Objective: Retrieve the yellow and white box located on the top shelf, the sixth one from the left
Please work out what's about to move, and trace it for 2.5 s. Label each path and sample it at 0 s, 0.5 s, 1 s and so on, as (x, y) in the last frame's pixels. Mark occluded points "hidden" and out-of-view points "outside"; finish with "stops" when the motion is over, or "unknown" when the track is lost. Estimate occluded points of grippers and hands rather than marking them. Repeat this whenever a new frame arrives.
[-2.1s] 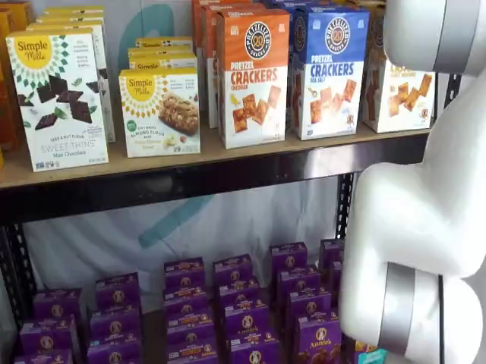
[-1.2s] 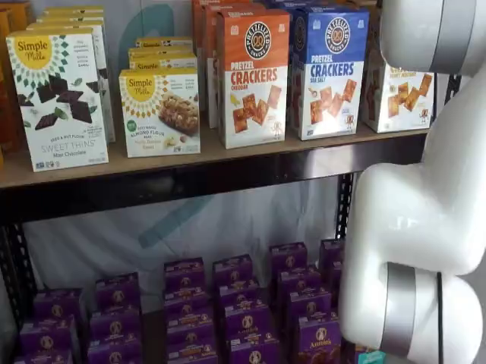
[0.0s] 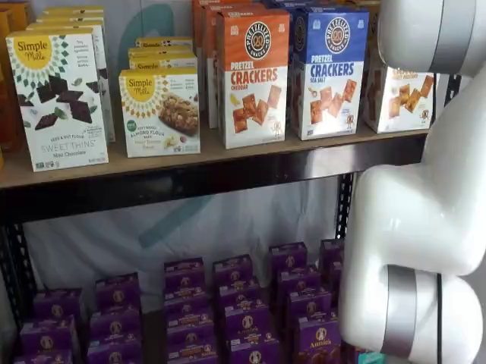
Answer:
yellow and white cracker box: (403, 67) (404, 67) (404, 67) (408, 69) (412, 71) (414, 72)

